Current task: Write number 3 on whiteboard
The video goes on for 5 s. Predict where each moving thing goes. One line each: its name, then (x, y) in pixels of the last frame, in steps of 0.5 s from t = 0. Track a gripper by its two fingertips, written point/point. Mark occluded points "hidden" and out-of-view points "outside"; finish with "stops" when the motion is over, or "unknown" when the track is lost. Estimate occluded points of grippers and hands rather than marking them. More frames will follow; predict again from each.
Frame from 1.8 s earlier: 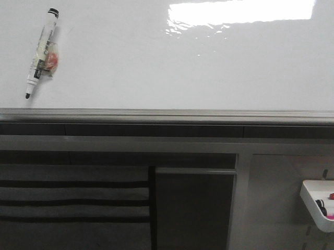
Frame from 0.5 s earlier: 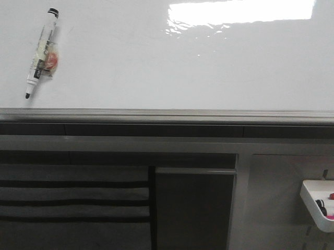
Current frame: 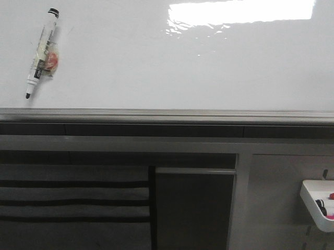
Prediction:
whiteboard marker with taped red magnet: (43, 53) (43, 53) (43, 53) (43, 53) (43, 53) (43, 53) (43, 53) (39, 51) (33, 49) (54, 42) (99, 30)
left gripper: outside outside outside outside outside outside (40, 74)/(41, 55) (39, 76)/(41, 58) (32, 79)/(33, 62) (36, 84)/(32, 63) (72, 82)/(67, 55)

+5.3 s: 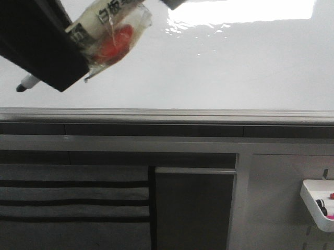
whiteboard marker with taped red magnet: (103, 28) (102, 28) (101, 29) (169, 30) (331, 29) (323, 14) (226, 5) (218, 26) (217, 55) (205, 75) (200, 55)
left gripper: (75, 81)/(70, 52) (74, 81)/(70, 53) (74, 82)/(69, 53) (59, 16)/(51, 3) outside outside outside outside outside outside outside
right gripper: (171, 7)/(163, 1) (151, 13)/(146, 4) (132, 18)/(129, 7) (182, 20)/(185, 13) outside outside outside (220, 20)/(230, 22) (218, 51)/(229, 52) (205, 71)/(215, 71) (208, 50)/(213, 47)

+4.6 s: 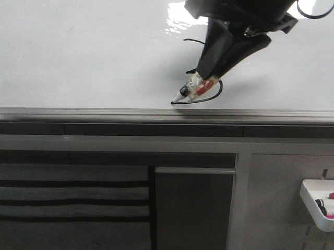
whiteboard marker with taped red magnet: (202, 79) (199, 49) (196, 19) (177, 20) (158, 20) (69, 44) stops
left gripper: outside outside (177, 51)/(173, 32) (161, 48)/(157, 31) (144, 45)/(141, 30) (66, 66)/(63, 48) (69, 66)/(66, 46) outside outside outside outside
right gripper: (202, 76)/(212, 75) (210, 43)/(213, 40) (218, 11)/(213, 4) (230, 8)/(224, 2) (242, 5)/(236, 1) outside outside outside outside outside outside

